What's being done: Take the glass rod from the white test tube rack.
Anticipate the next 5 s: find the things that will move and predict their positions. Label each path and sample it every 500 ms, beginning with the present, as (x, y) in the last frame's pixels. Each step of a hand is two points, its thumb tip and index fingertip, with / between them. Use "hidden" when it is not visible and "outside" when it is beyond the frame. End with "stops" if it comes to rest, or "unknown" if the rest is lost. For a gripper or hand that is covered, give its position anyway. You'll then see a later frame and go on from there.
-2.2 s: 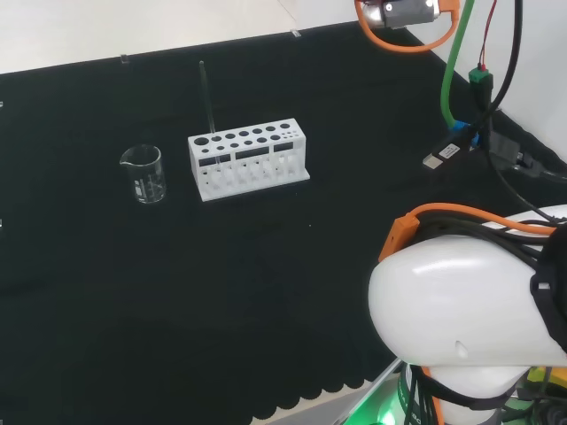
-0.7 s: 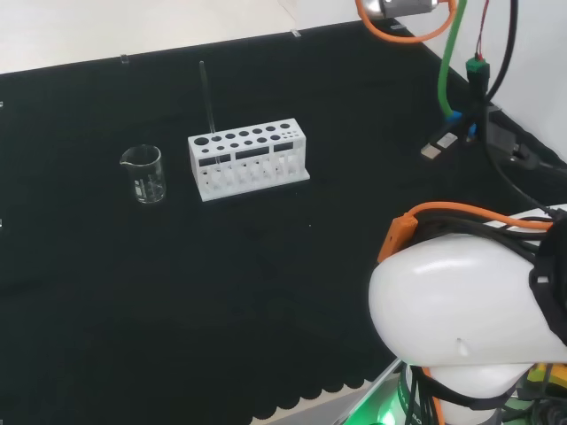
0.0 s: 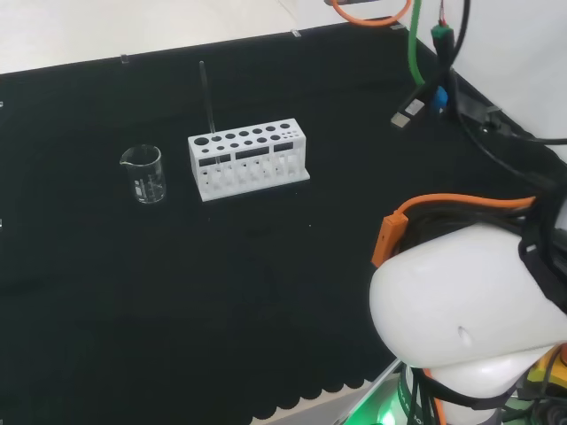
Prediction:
black and white robot hand: outside outside outside outside outside (189, 14)/(195, 6) (185, 19)/(192, 11) (183, 33)/(190, 24) (183, 48)/(189, 39) (182, 58)/(188, 50) (181, 68)/(186, 60)

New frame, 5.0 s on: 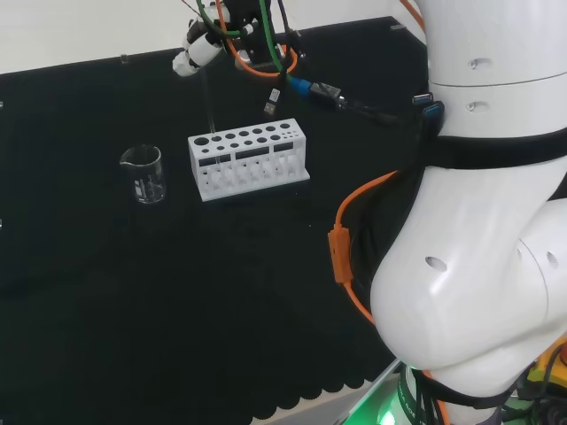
clear glass rod: (210, 117) (210, 117) (210, 117) (210, 117) (213, 117) (215, 115) (215, 114) (216, 113) (218, 108) (218, 101) (217, 93)
black and white robot hand: (181, 68)/(186, 60) (184, 77)/(189, 69) (190, 81)/(192, 73) (199, 83)/(195, 77) (210, 82)/(201, 79) (215, 81)/(205, 81) (214, 79)/(205, 81) (215, 77)/(206, 80) (217, 72)/(208, 75) (218, 63)/(210, 68) (219, 54)/(211, 59)

